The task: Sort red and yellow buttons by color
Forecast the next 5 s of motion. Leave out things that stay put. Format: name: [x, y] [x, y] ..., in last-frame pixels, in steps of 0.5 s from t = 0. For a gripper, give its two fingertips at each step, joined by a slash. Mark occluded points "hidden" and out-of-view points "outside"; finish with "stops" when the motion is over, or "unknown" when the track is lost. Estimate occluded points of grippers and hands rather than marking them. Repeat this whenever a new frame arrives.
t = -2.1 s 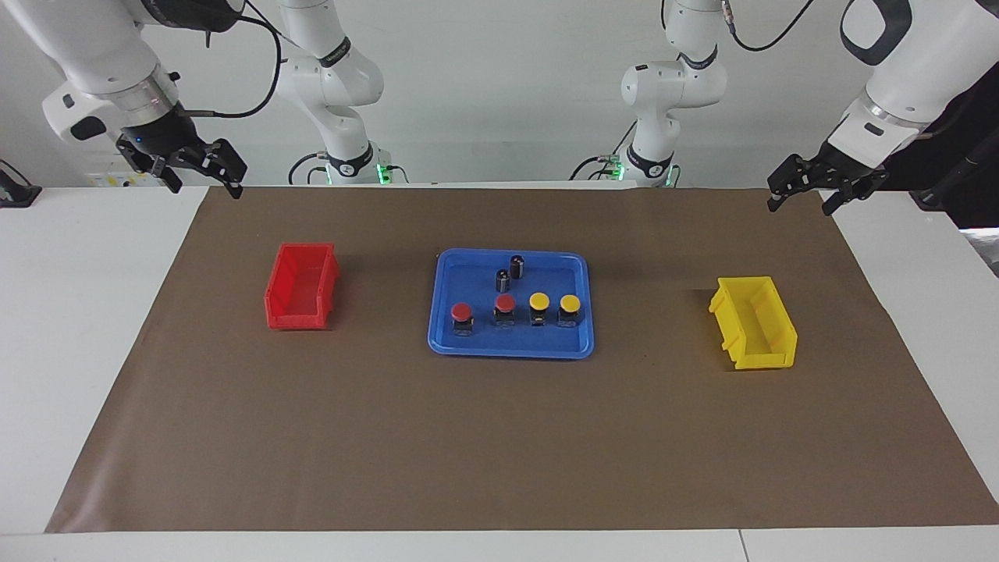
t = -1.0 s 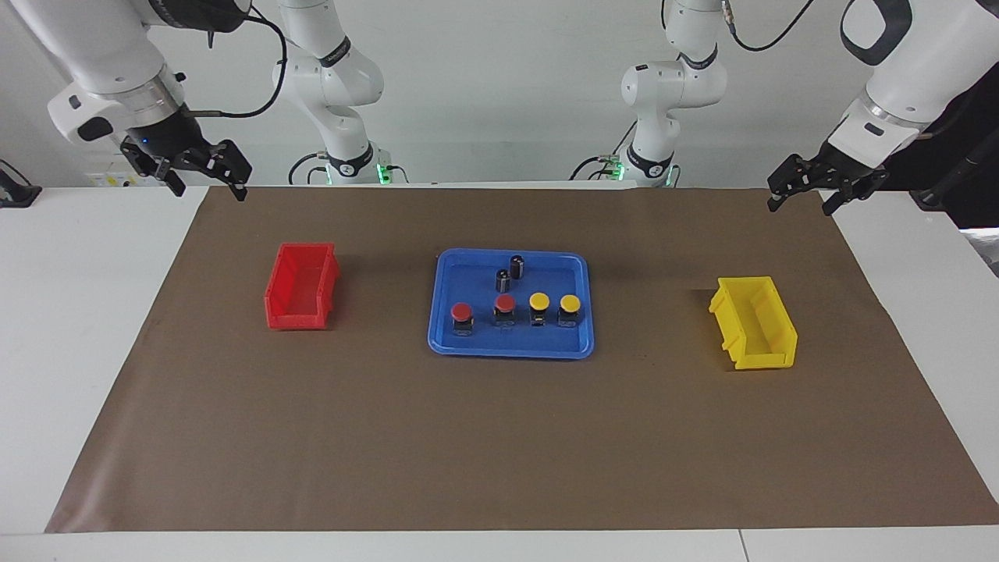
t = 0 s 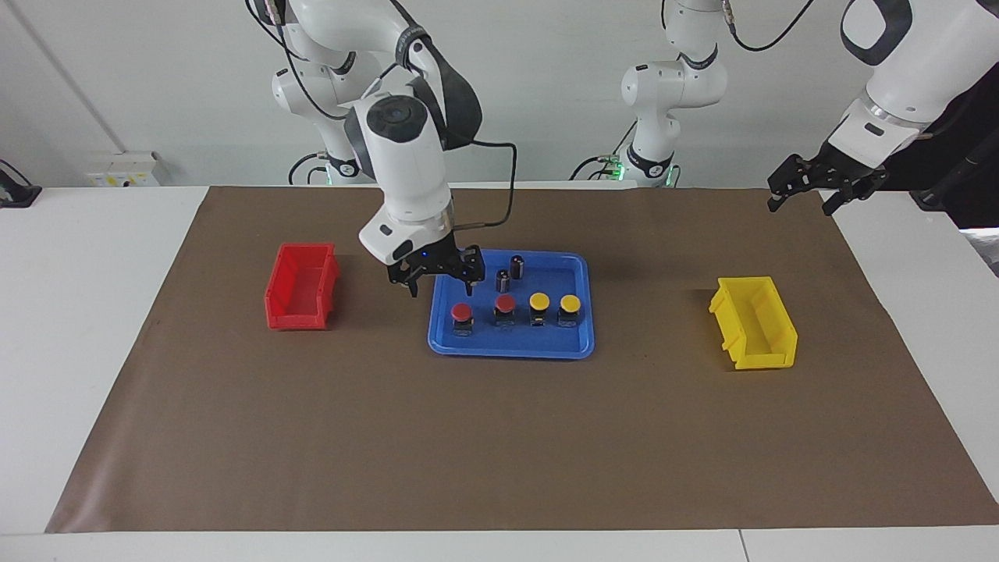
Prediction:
red push button: [462, 318] [462, 318] [462, 318] [462, 318] [448, 308] [374, 279] [314, 263] [305, 267] stops
robot's left gripper: [775, 208]/[826, 211] [775, 208]/[826, 211] [775, 208]/[825, 211] [774, 208]/[825, 211] [777, 211]/[827, 208] [781, 212]/[831, 208] [654, 258]/[702, 254] [555, 299]/[597, 297] [558, 302]/[592, 301] [558, 303]/[583, 302] [559, 300]/[577, 299]
robot's right gripper: [417, 295]/[467, 294] [430, 311]/[474, 310] [443, 320]/[480, 318] [445, 322]/[477, 320] [449, 319]/[468, 318] [345, 269]/[366, 267] [292, 264]/[312, 261] [292, 268]/[311, 265] stops

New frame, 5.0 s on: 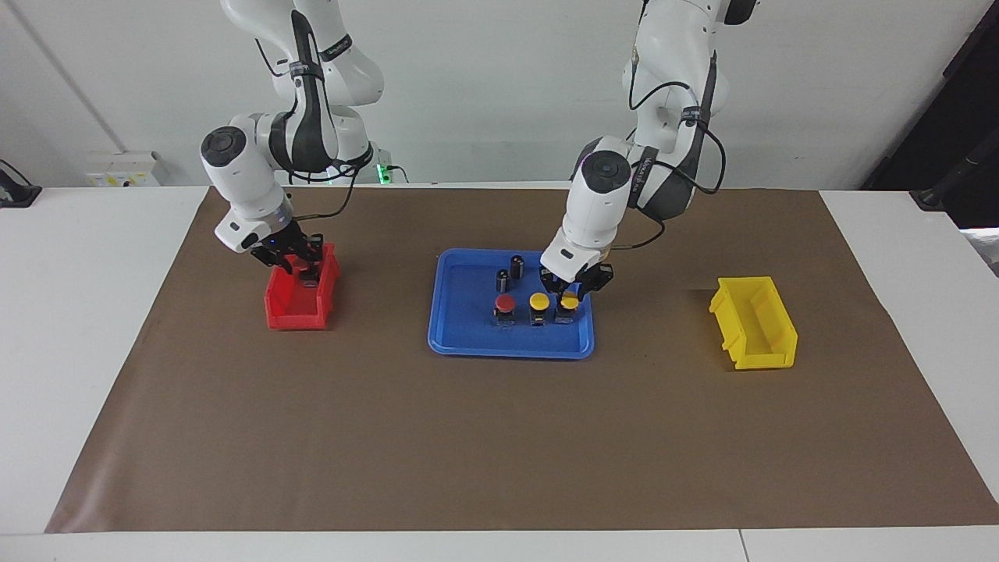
red push button: [504, 309] [504, 309] [504, 309] [504, 309] [504, 309] [504, 309] [504, 309] [492, 304] [464, 292] [320, 262] [288, 273]
yellow push button: [567, 308] [645, 289] [761, 290] [764, 301] [755, 307] stops
robot's left gripper: [559, 301]/[577, 300] [627, 279]/[646, 276] [761, 282]/[780, 276] [760, 294]/[778, 289] [751, 301]/[768, 297] [744, 304]/[761, 300] [743, 303]/[777, 297] [766, 268]/[813, 262] [763, 226]/[814, 222] [750, 236]/[797, 230] [577, 292]/[619, 284]
robot's right gripper: [292, 272]/[316, 270] [276, 268]/[301, 265] [336, 262]/[366, 260] [471, 291]/[505, 290] [476, 307]/[509, 305] [483, 306]/[518, 304] [485, 308]/[518, 307] [492, 310]/[520, 308] [475, 303]/[492, 303] [303, 258]/[321, 255] [288, 278]/[305, 276]

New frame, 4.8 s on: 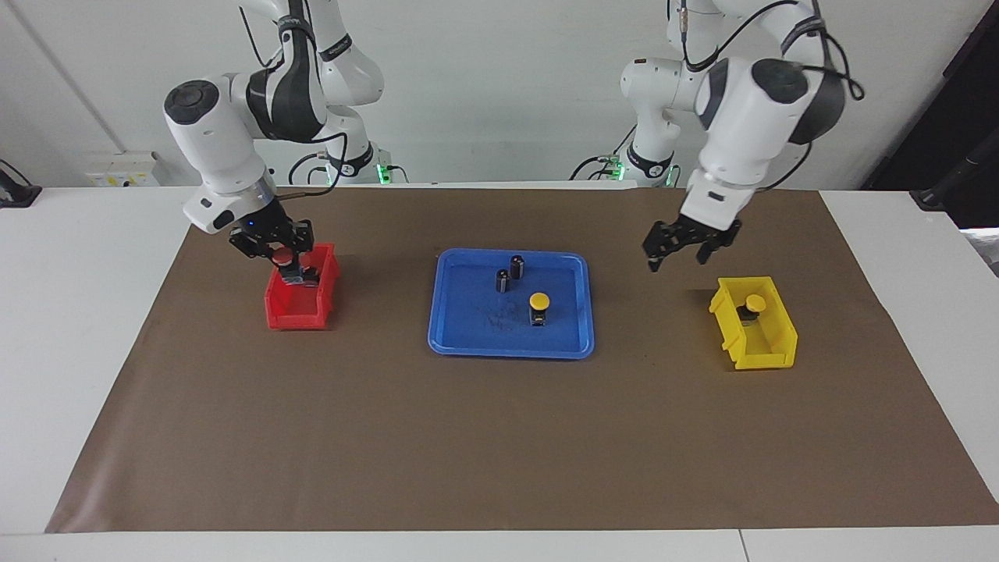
red push button: [287, 265] [289, 283] [294, 294] [298, 300] stops
yellow push button: [539, 309] [539, 309] [539, 309] [539, 309] [549, 307] [649, 313] [744, 325] [771, 330] [769, 334] stops
robot's left gripper: [653, 269]/[697, 262] [538, 300]/[579, 292] [523, 297]/[562, 290] [523, 302]/[557, 296] [523, 302]/[540, 299] [641, 305]/[660, 299] [776, 318]/[795, 314] [760, 318]/[779, 316] [755, 326]/[774, 323] stops
robot's right gripper: [280, 265]/[298, 263] [285, 284]/[302, 282] [286, 292]/[303, 291] [293, 301]/[309, 300] [285, 301]/[315, 298] [277, 292]/[311, 289] [239, 258]/[289, 253] [186, 195]/[243, 192] [168, 191]/[225, 190] stops

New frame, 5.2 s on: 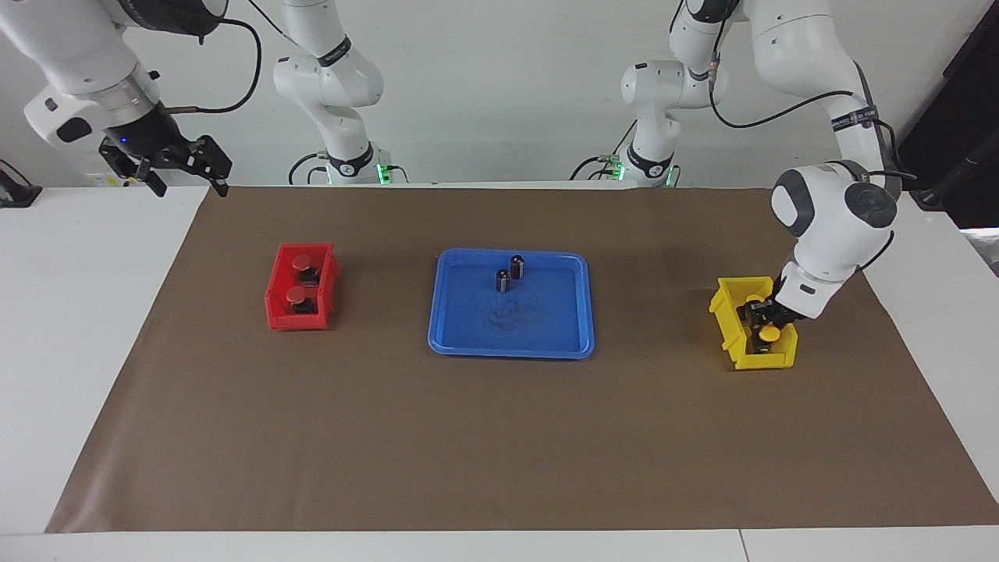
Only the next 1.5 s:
robot's left gripper: [755, 332]/[776, 329] [751, 330]/[793, 324] [768, 300]/[814, 294] [768, 214]/[819, 211]

